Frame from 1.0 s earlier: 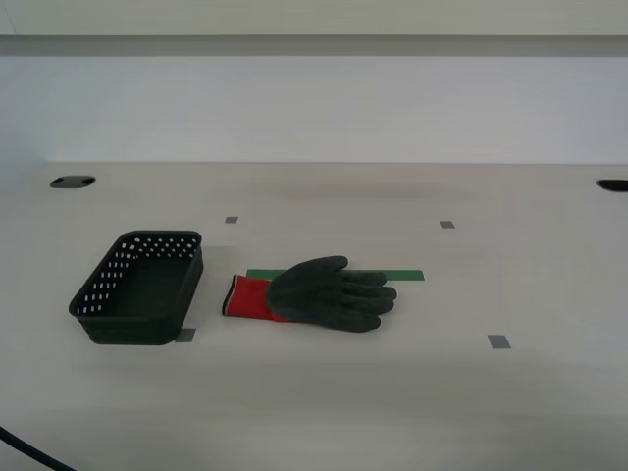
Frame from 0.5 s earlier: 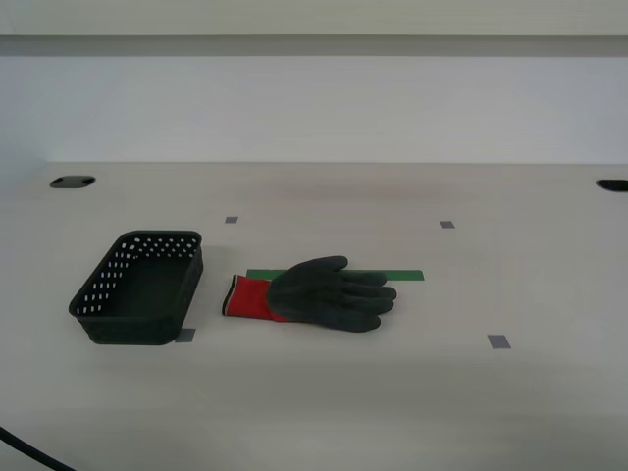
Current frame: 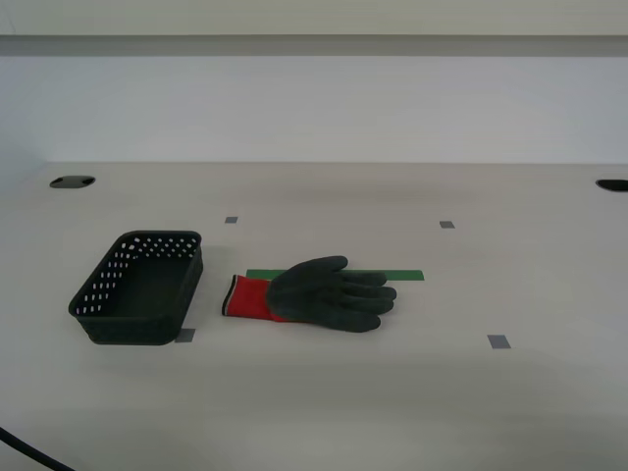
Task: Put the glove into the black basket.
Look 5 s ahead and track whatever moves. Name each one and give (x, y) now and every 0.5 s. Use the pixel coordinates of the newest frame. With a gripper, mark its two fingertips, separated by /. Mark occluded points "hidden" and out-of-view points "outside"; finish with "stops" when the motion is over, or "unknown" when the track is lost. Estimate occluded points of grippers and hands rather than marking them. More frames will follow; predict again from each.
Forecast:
robot's left gripper: outside outside (154, 63)/(154, 63) (209, 152)/(209, 152) (265, 146)/(265, 146) (276, 158)/(276, 158) (291, 236)/(291, 236) (340, 265)/(340, 265) (330, 277)/(337, 285) (325, 269)/(339, 287) (321, 287)/(337, 303)

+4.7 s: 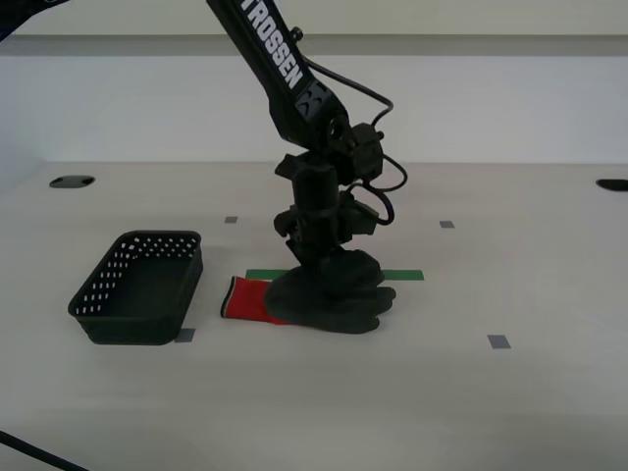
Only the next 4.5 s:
black and red glove: (311, 298) (308, 294) (304, 290) (279, 237) (220, 218) (148, 233) (119, 260) (111, 270) (111, 274) (113, 280)
robot's left gripper: (320, 283)/(337, 301) (328, 294)/(329, 295) (319, 280)/(319, 280) (308, 216)/(308, 216) (245, 209)/(245, 209) (176, 216)/(177, 216) (145, 216)/(145, 216) (130, 244)/(130, 244) (122, 239)/(144, 244) (135, 235)/(136, 235)

